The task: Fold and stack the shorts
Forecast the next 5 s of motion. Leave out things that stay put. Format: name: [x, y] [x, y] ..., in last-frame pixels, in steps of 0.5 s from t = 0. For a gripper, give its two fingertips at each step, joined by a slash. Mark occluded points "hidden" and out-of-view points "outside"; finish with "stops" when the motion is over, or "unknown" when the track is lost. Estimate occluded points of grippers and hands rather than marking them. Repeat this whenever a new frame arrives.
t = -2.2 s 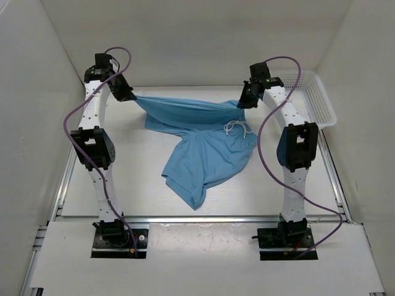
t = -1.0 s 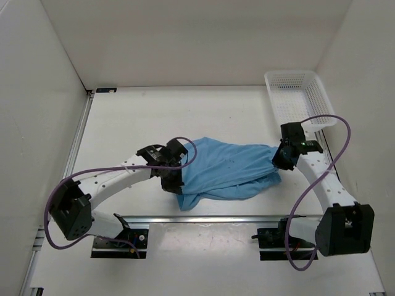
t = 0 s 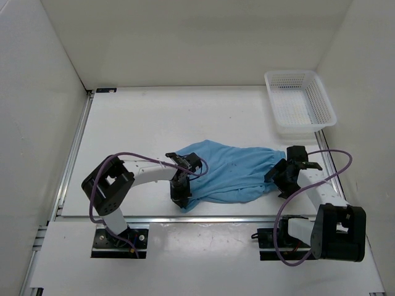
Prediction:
blue shorts: [226, 173] [222, 161] [215, 116] [205, 164] [205, 166] [205, 166] [205, 166] [205, 165] [204, 163] [204, 167] [204, 168]
robot's left gripper: [184, 207]/[184, 207] [171, 176]/[171, 176] [147, 118]/[147, 118] [130, 179]/[146, 169] [148, 167]/[157, 163] [173, 153]/[184, 152] [178, 158]/[178, 158] [178, 157]/[178, 157] [167, 140]/[167, 140] [154, 174]/[157, 173] [144, 185]/[160, 178]
robot's right gripper: [266, 181]/[279, 194] [267, 169]/[267, 169] [257, 113]/[258, 114] [260, 169]/[276, 181] [267, 167]/[280, 176] [267, 161]/[279, 170] [268, 161]/[280, 170] [265, 159]/[276, 167] [270, 148]/[270, 148] [261, 166]/[267, 169] [259, 162]/[276, 174]

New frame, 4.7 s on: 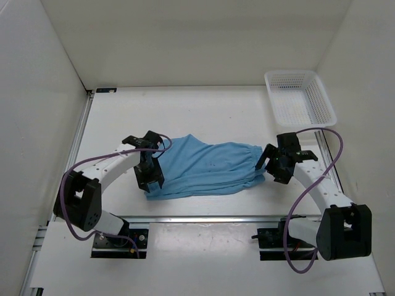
blue shorts: [204, 168] [204, 168] [205, 168] [201, 168] [203, 168] [207, 166] [203, 165] [191, 169] [184, 169] stops
robot's left gripper: [149, 190]/[160, 187] [144, 193]/[160, 185] [156, 192]/[158, 191] [136, 168]/[146, 161] [147, 169]/[147, 169] [162, 170]/[162, 170] [160, 170]/[160, 170] [160, 170]/[160, 170] [143, 168]/[152, 163] [149, 153]/[166, 146] [173, 163]/[173, 163]
robot's right gripper: [257, 169]/[274, 179] [258, 164]/[274, 176] [251, 172]/[259, 180] [252, 171]/[261, 179] [256, 172]/[258, 174] [264, 161]/[266, 163] [244, 145]/[246, 145] [195, 151]/[198, 150] [168, 163]/[185, 153] [211, 154]/[230, 154] [199, 168]/[213, 168]

